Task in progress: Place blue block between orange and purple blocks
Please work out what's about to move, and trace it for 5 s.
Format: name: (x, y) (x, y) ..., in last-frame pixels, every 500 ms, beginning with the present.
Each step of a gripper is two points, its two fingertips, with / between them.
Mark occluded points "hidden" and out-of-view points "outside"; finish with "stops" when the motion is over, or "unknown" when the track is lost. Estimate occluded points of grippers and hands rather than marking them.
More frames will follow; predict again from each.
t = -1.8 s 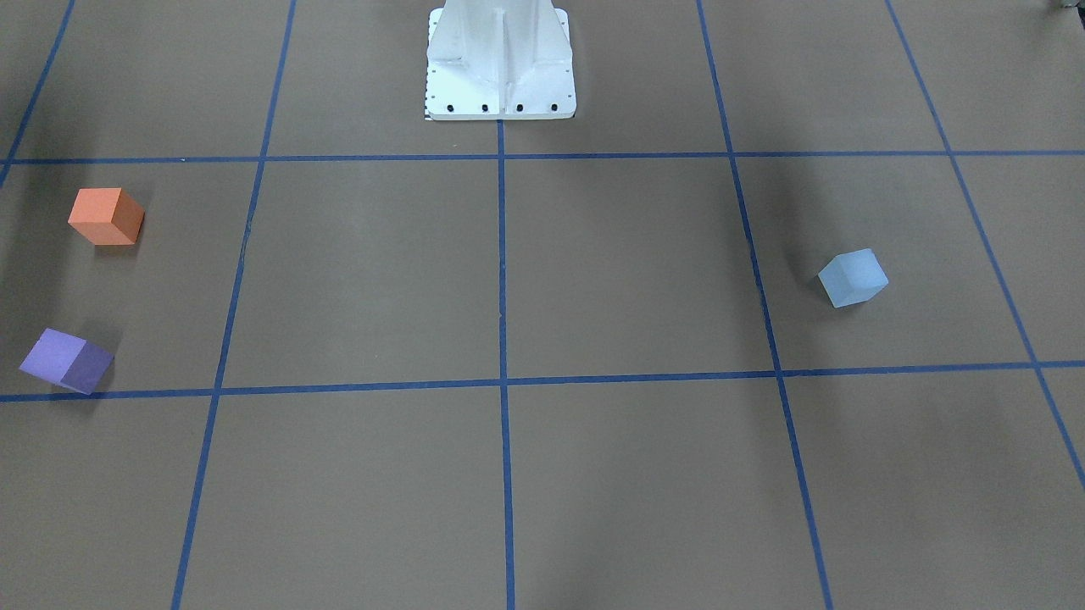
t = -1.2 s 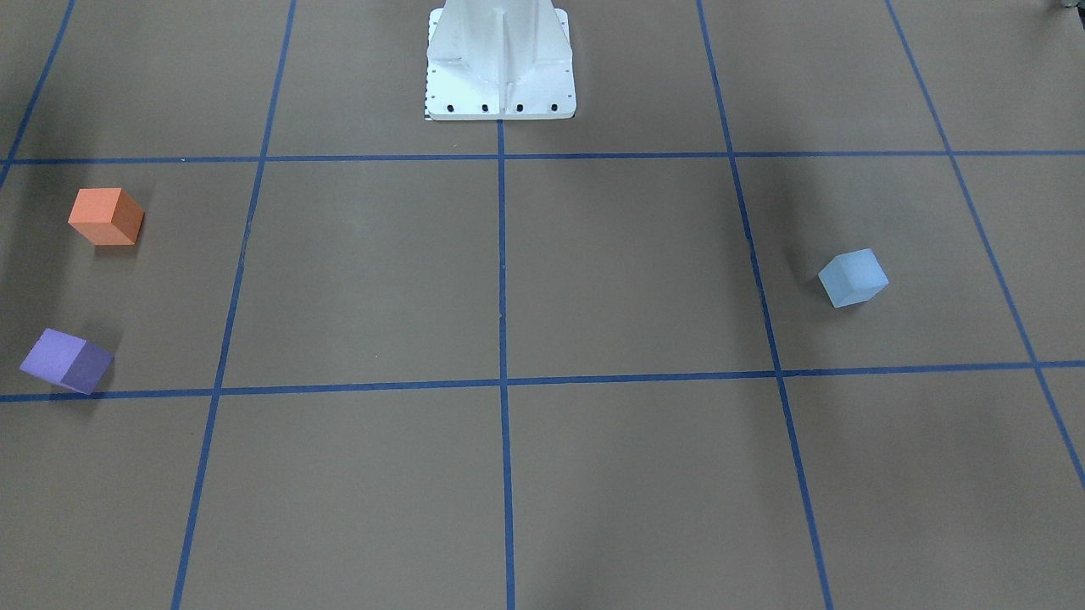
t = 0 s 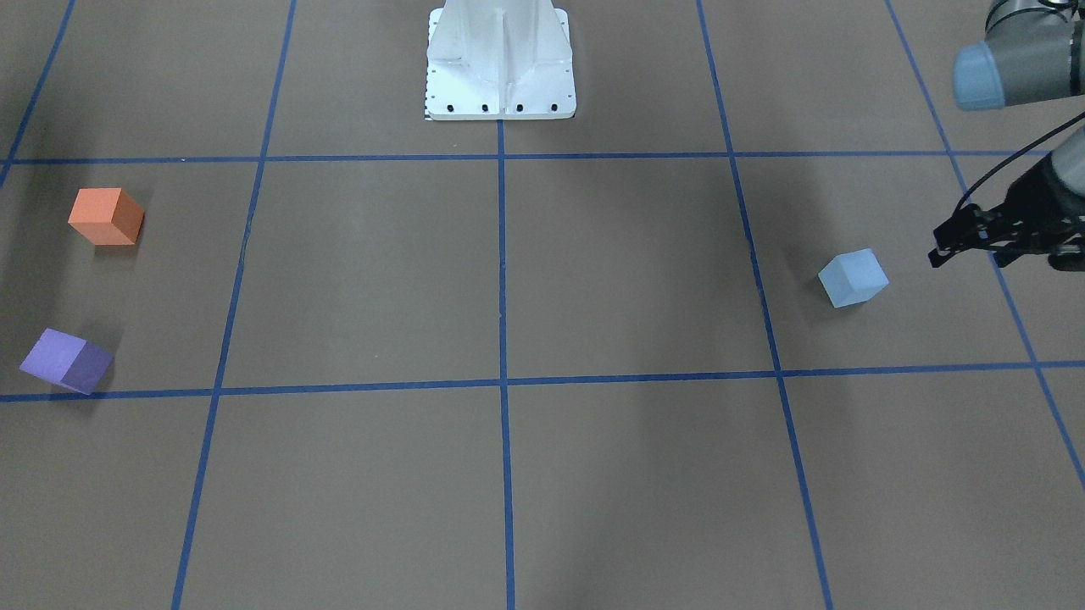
light blue block: (853, 278) (853, 278) (843, 275) (831, 272) (804, 270) (701, 276) (598, 282) (511, 287) stops
robot's left gripper: (989, 265)/(928, 264) (905, 276)/(850, 282) (884, 275)/(830, 282) (862, 274)/(829, 278) (815, 265)/(780, 268) (661, 260)/(626, 259) (541, 269)/(506, 267) (528, 283)/(495, 281) (534, 286)/(483, 284) (575, 263)/(510, 265) (703, 259)/(636, 258)
robot's right gripper: outside outside outside outside outside outside outside outside outside (131, 110)/(48, 126) (384, 118)/(300, 125)

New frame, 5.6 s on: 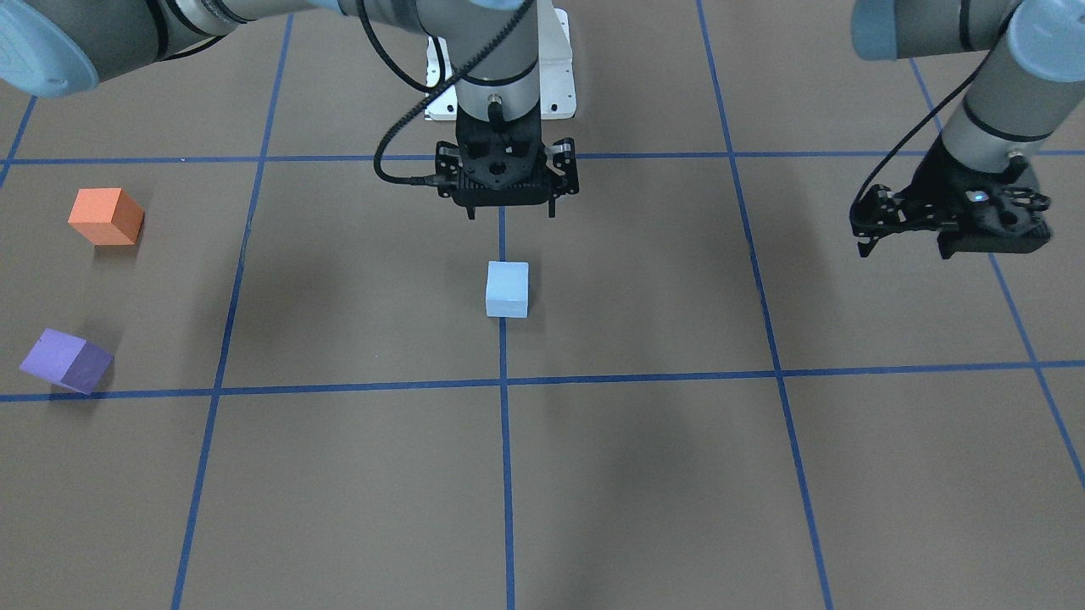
light blue block: (507, 290) (507, 290) (506, 288) (490, 271) (474, 254) (380, 249) (183, 264) (71, 295) (66, 292) (73, 285) (80, 283)
robot's left gripper: (926, 255)/(851, 252) (1038, 261)/(958, 258) (1047, 269)/(968, 266) (1047, 270)/(968, 266) (1054, 272)/(975, 267) outside/(1067, 258) outside stops
robot's right gripper: (547, 199)/(475, 202) (551, 254)/(488, 254) (539, 274)/(481, 275) (534, 281)/(481, 281) (527, 259)/(492, 259) (420, 229)/(380, 233) (243, 247)/(200, 254) (112, 280)/(71, 287) (93, 287)/(55, 291) (114, 275)/(78, 278) (126, 272)/(90, 274)

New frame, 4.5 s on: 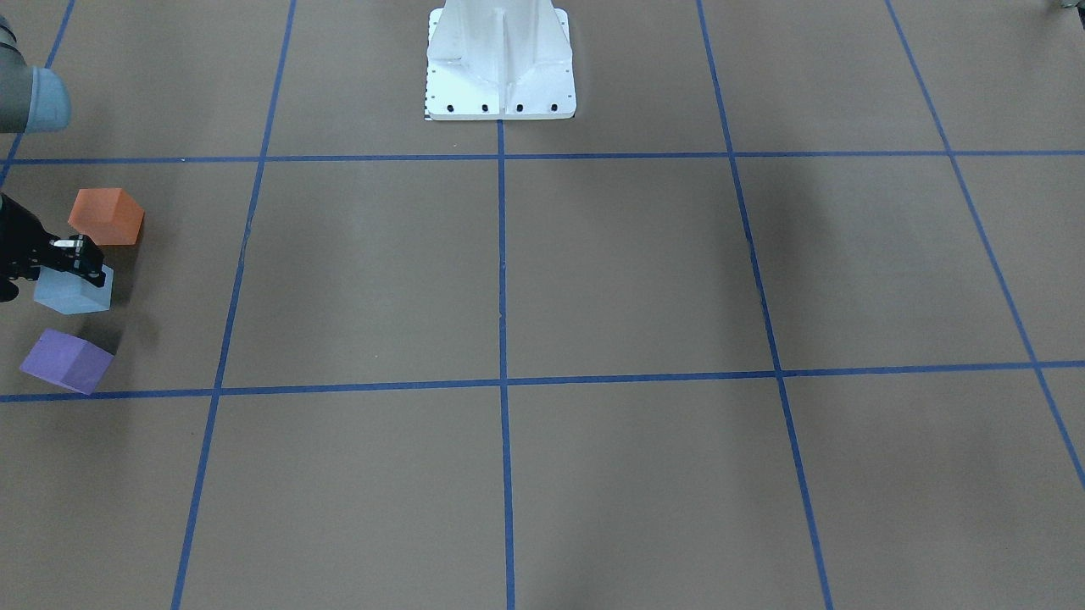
robot's right gripper: (115, 275)/(78, 278) (126, 272)/(90, 274) (129, 272)/(75, 276) (116, 268)/(53, 274) outside outside outside stops

